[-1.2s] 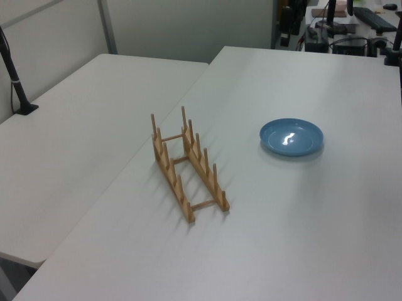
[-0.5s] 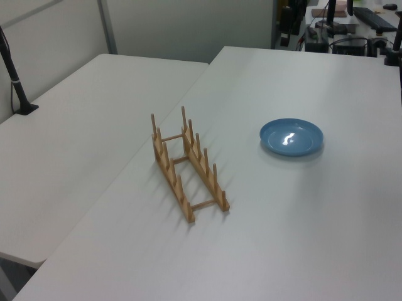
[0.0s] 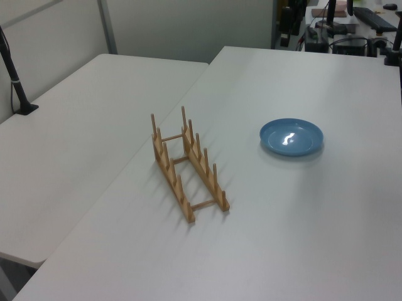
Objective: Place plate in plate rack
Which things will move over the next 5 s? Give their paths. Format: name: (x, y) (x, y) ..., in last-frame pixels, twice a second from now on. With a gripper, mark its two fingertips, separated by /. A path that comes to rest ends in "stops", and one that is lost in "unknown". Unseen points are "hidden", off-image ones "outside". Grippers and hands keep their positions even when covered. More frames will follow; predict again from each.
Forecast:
blue plate: (291, 137) (291, 137) (291, 137) (291, 137) (291, 136) (285, 133) (269, 125) (251, 97) (232, 60) (211, 47) (189, 65)
gripper: (294, 36)/(284, 46) (302, 47)/(303, 58) (308, 76)/(309, 89) (304, 95)/(303, 108) (297, 115)/(291, 127) (292, 122)/(289, 126) (282, 111)/(280, 113) (267, 80)/(267, 80) (249, 40)/(248, 41) (230, 21)/(229, 22) (213, 39)/(212, 40)

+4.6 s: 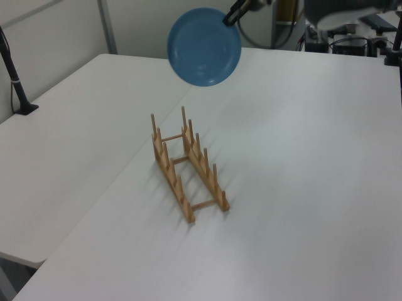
blue plate: (204, 47) (184, 72) (176, 92) (170, 102) (170, 107) (172, 116) (177, 129) stops
gripper: (226, 22)/(225, 23) (208, 47)/(207, 48) (198, 65)/(197, 66) (193, 77)/(192, 78) (192, 83)/(191, 85) (193, 85)/(191, 88) (198, 78)/(187, 94) (207, 69)/(188, 91) (238, 48)/(213, 57) (286, 49)/(261, 57) (304, 46)/(283, 50)

